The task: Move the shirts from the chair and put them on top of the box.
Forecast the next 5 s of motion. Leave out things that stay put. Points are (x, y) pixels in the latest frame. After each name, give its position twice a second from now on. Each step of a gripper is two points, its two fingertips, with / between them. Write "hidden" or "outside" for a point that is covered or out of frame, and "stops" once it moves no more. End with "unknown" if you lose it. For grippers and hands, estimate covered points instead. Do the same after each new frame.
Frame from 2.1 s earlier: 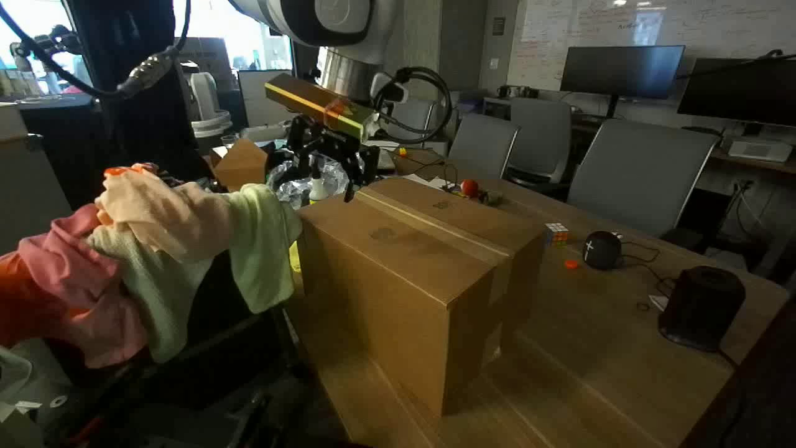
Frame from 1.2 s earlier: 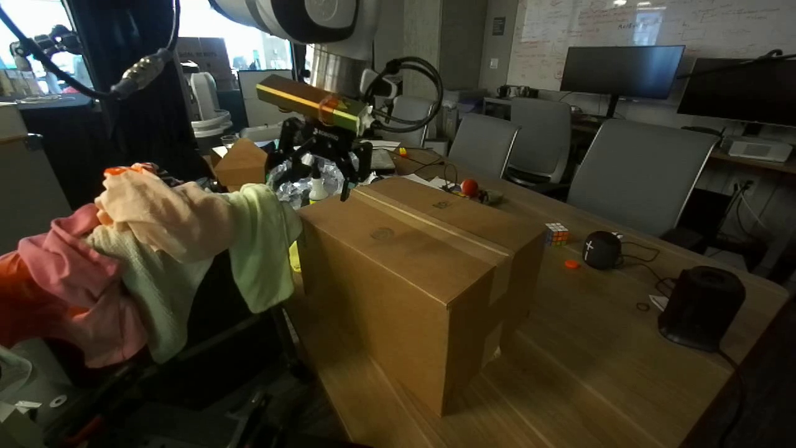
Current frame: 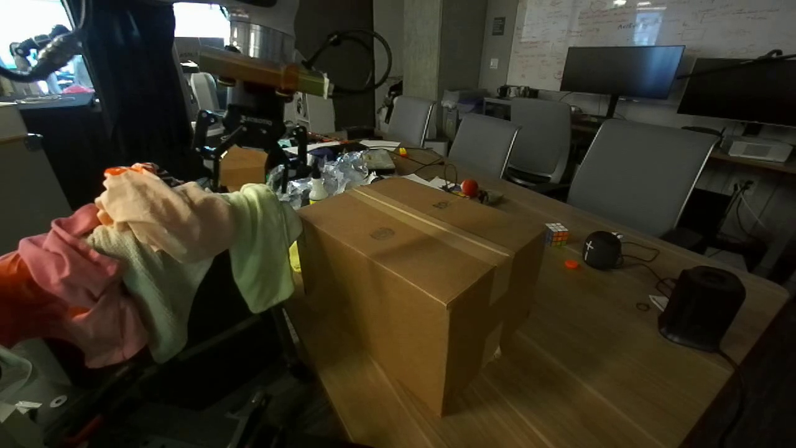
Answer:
gripper: (281, 192)/(219, 186) (230, 183)/(165, 180) (190, 169)/(119, 157) (199, 175)/(137, 165) (206, 181)/(149, 175) (203, 186)/(145, 181) (191, 186)/(129, 180) (187, 186)/(124, 178) (192, 188)/(131, 180) (182, 193)/(150, 189) (175, 188)/(174, 188)

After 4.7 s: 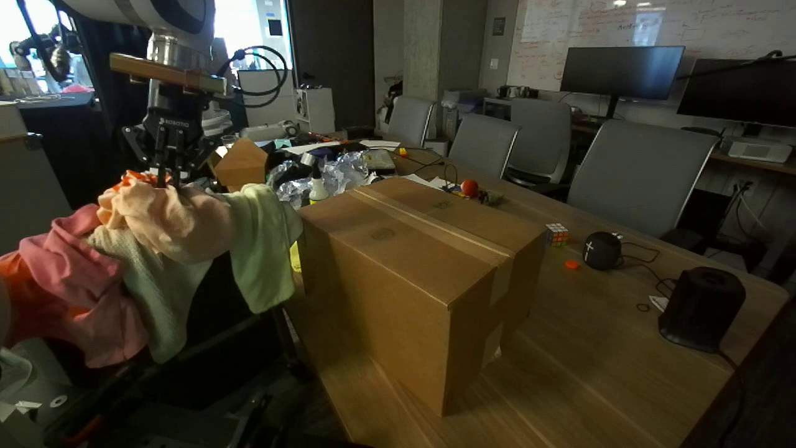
peach shirt: (167, 218) (181, 202) (195, 185) (259, 163) (305, 156) (329, 138) (346, 113) (345, 98) (354, 97) (366, 125) (366, 157)
gripper: (175, 193)/(160, 191) (186, 178)/(185, 178) (221, 131)/(219, 131) (264, 75)/(263, 75) (302, 49)/(301, 49) (315, 19)/(314, 19) (327, 1)/(326, 1) outside outside outside outside

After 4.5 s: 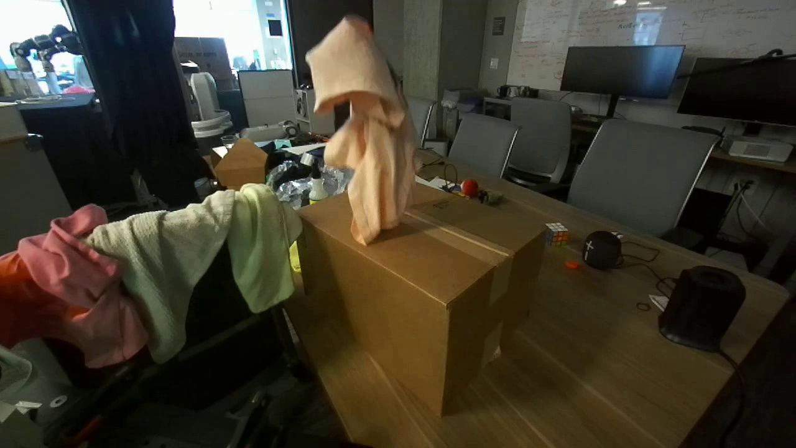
peach shirt: (367, 127) (365, 160) (364, 192) (363, 214) stops
gripper: outside outside (371, 67)/(325, 56) (343, 168)/(293, 162) (309, 209)/(261, 205) (288, 210)/(241, 206) (278, 198)/(231, 196) (256, 196)/(207, 196) (243, 198)/(193, 199) (237, 201)/(203, 202) (226, 201)/(221, 201)

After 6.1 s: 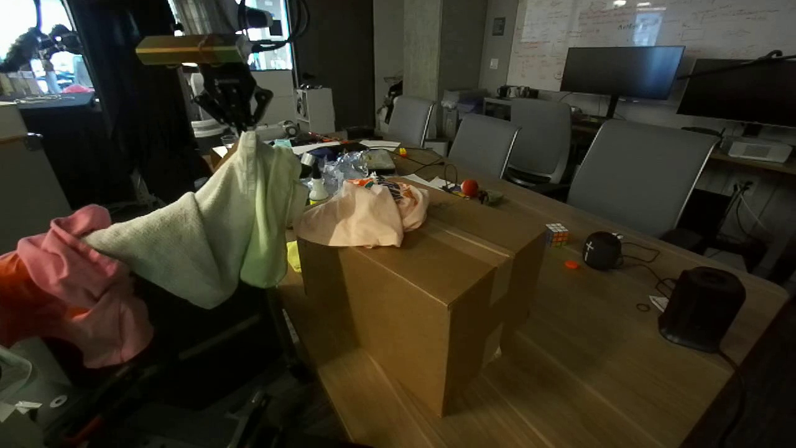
off-white towel: (195, 233) (213, 214) (232, 194) (255, 177) (289, 161) (314, 149) (338, 144) (354, 144) (349, 138) (343, 133) (338, 135)
light green cloth: (272, 208) (297, 182) (321, 157) (346, 129) (372, 98) (386, 71) (390, 59) (386, 52) (377, 43) (368, 35) (363, 43)
gripper: (250, 144)/(248, 144) (286, 112)/(283, 112) (309, 78)/(307, 78) (331, 45)/(329, 45) (350, 10)/(348, 9) outside outside outside outside outside outside

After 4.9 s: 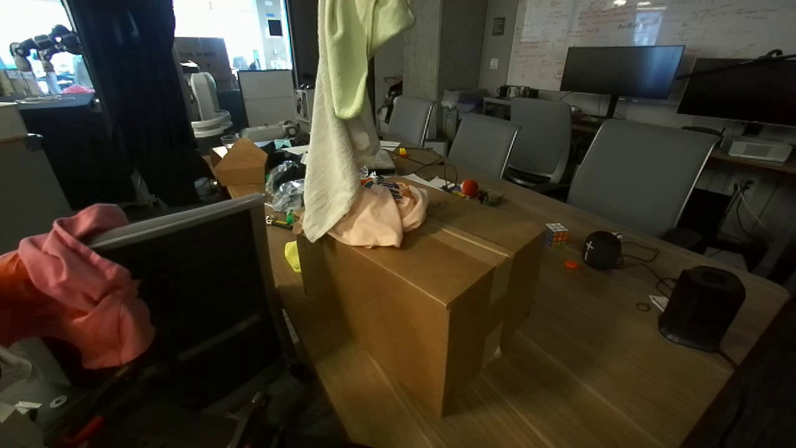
off-white towel: (338, 128) (337, 182) (336, 214) stops
light green cloth: (361, 27) (379, 143) (389, 213) stops
gripper: outside outside outside (348, 10)/(305, 11) (337, 80)/(292, 78) (334, 132)/(283, 126) (343, 190)/(291, 189) (325, 207)/(274, 215) (293, 201)/(237, 207) (264, 203)/(205, 211) (237, 221)/(175, 232)

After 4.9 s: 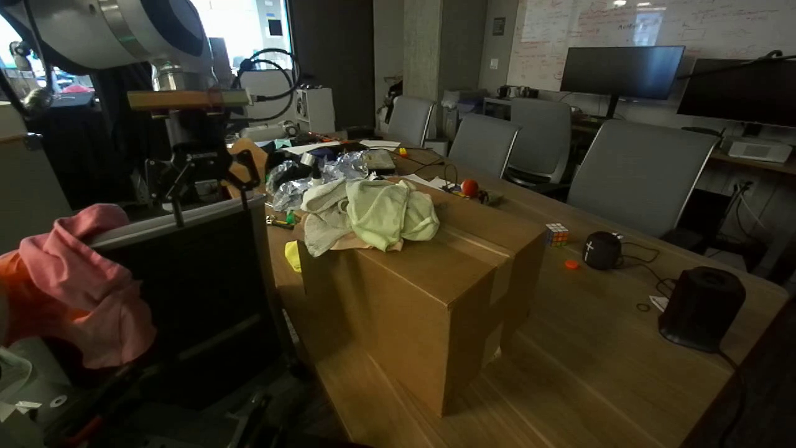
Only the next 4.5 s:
pink shirt: (85, 286) (85, 286) (85, 286) (85, 286) (85, 287) (86, 290) (87, 292) (89, 294) (94, 296) (100, 297)
gripper: (244, 216)/(183, 226) (209, 229)/(144, 239) (181, 231)/(113, 238) (164, 233)/(92, 237) (149, 244)/(73, 248) (117, 256)/(36, 256) (107, 258)/(25, 256) (114, 267)/(34, 266) (116, 270)/(36, 270) (98, 276)/(61, 276)

